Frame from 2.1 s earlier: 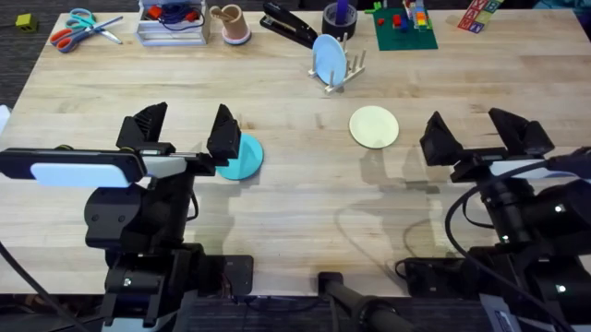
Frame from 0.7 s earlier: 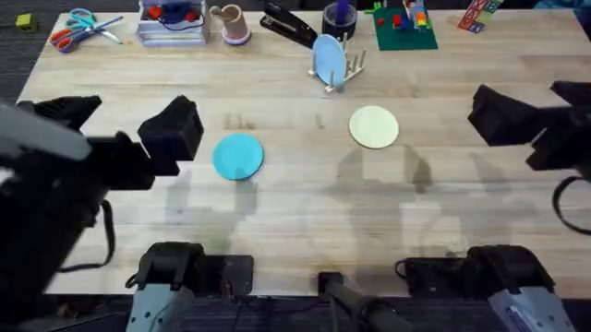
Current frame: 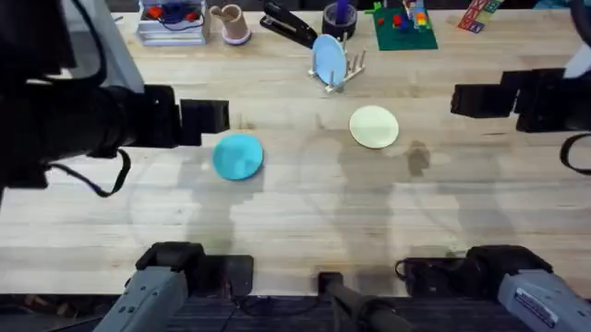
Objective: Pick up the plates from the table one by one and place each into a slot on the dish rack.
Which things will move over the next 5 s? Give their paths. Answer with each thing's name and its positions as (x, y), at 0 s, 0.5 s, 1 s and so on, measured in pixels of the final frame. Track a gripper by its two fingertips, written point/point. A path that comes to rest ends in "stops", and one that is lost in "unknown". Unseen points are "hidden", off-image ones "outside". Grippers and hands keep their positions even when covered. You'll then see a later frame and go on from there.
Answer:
robot's left gripper: (154, 111)/(212, 112) (177, 113)/(198, 113) (198, 113)/(198, 113) (217, 131)/(217, 131) (211, 134)/(211, 134) (218, 141)/(218, 141) (223, 146)/(223, 146) (221, 142)/(221, 142) stops
robot's right gripper: (461, 99)/(520, 97) (461, 99)/(520, 98) (460, 99)/(520, 98) (460, 99)/(520, 98) (461, 99)/(520, 97) (461, 98)/(520, 97) (461, 99)/(520, 97) (461, 98)/(520, 97) (461, 98)/(520, 97) (448, 95)/(498, 106) (408, 96)/(449, 111)

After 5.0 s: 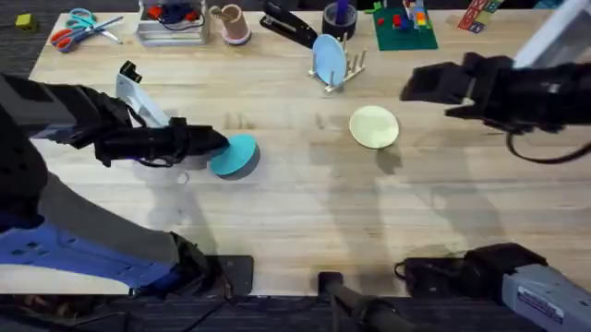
teal plate: (232, 154) (232, 154) (232, 154) (232, 154) (232, 154) (232, 154) (232, 154) (231, 153) (232, 152) (254, 134) (303, 106)
robot's left gripper: (225, 141)/(225, 141) (225, 141)/(225, 141) (225, 141)/(225, 141) (225, 141)/(225, 141) (225, 141)/(225, 141) (225, 141)/(225, 141) (225, 141)/(225, 141) (224, 140)/(224, 140) (224, 140)/(224, 140) (215, 130)/(215, 130) (217, 99)/(217, 99)
robot's right gripper: (408, 96)/(449, 111) (344, 94)/(383, 106) (288, 113)/(327, 126) (262, 125)/(298, 147) (231, 128)/(266, 154) (217, 139)/(252, 163) (219, 145)/(247, 166) (234, 156)/(234, 157) (233, 155)/(234, 155) (252, 134)/(252, 134) (318, 115)/(319, 115)

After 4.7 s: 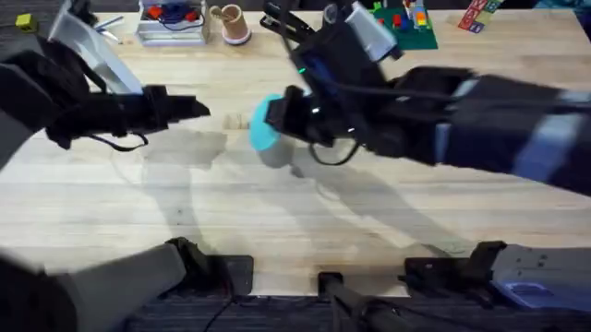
teal plate: (268, 123) (326, 94) (363, 69) (376, 61) (380, 30) (382, 0) (382, 0) (376, 5) (361, 23) (351, 36) (345, 37)
robot's left gripper: (205, 110)/(205, 110) (219, 100)/(219, 100) (224, 111)/(224, 111) (195, 105)/(250, 123) stops
robot's right gripper: (276, 123)/(276, 123) (339, 99)/(339, 99) (377, 63)/(377, 63) (383, 59)/(383, 59) (402, 9)/(402, 9) outside outside outside (366, 18)/(366, 18) (357, 32)/(357, 32) (351, 32)/(351, 32)

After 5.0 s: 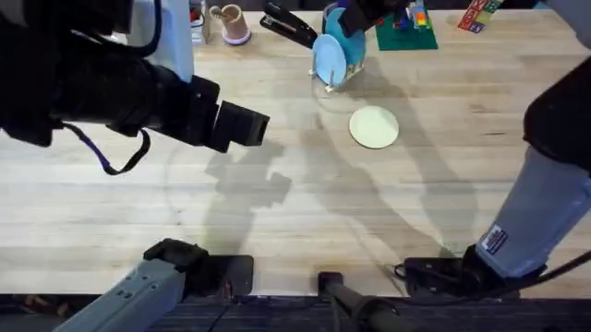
teal plate: (345, 37) (344, 39) (340, 44) (335, 50) stops
robot's left gripper: (195, 104)/(250, 122) (195, 104)/(250, 122) (195, 104)/(250, 122) (195, 104)/(250, 122) (195, 104)/(250, 122) (195, 104)/(250, 122) (194, 105)/(249, 123) (196, 106)/(251, 123) (218, 107)/(270, 125) (255, 96)/(302, 107) (293, 79)/(340, 77)
robot's right gripper: (351, 32)/(351, 32) (349, 35)/(349, 35) (345, 42)/(345, 42) (344, 43)/(347, 41) (342, 45)/(349, 41) (351, 17)/(365, 9) (358, 15)/outside (422, 27)/(477, 6) (436, 101)/(491, 83) (475, 103)/(538, 100) (479, 102)/(543, 101)

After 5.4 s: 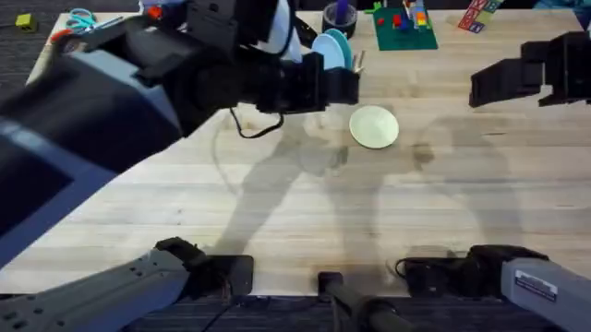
robot's left gripper: (330, 99)/(350, 96) (357, 97)/(357, 97) (369, 101)/(369, 101) (361, 114)/(361, 114) (367, 120)/(367, 120) (366, 125)/(366, 125) (367, 126)/(367, 126) stops
robot's right gripper: (479, 101)/(543, 100) (479, 101)/(543, 100) (479, 99)/(543, 98) (479, 98)/(543, 98) (479, 98)/(543, 98) (479, 98)/(543, 97) (479, 97)/(543, 96) (479, 97)/(543, 96) (479, 97)/(543, 96) (479, 97)/(543, 96) (453, 95)/(505, 98)

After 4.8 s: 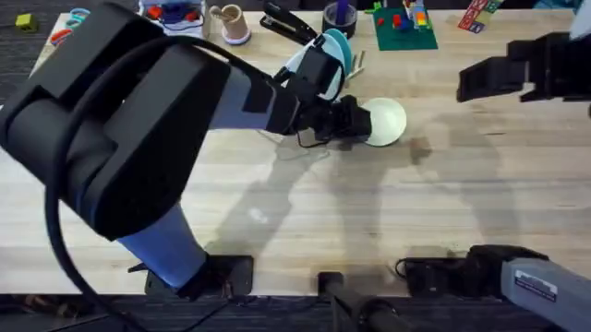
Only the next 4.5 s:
cream plate: (381, 122) (381, 122) (381, 122) (381, 122) (381, 122) (381, 121) (384, 117) (406, 96) (438, 54) (448, 31)
robot's left gripper: (367, 131)/(367, 131) (367, 131)/(367, 131) (367, 131)/(367, 131) (367, 131)/(367, 131) (367, 131)/(367, 131) (367, 131)/(367, 131) (366, 131)/(366, 131) (350, 117)/(350, 117) (309, 111)/(309, 111) (257, 100)/(280, 106)
robot's right gripper: (465, 96)/(524, 96) (443, 93)/(486, 99) (410, 99)/(439, 105) (390, 107)/(413, 114) (372, 114)/(388, 118) (383, 115)/(383, 115) (384, 118)/(384, 118) (409, 93)/(409, 93) (445, 42)/(445, 42) (455, 12)/(455, 12)

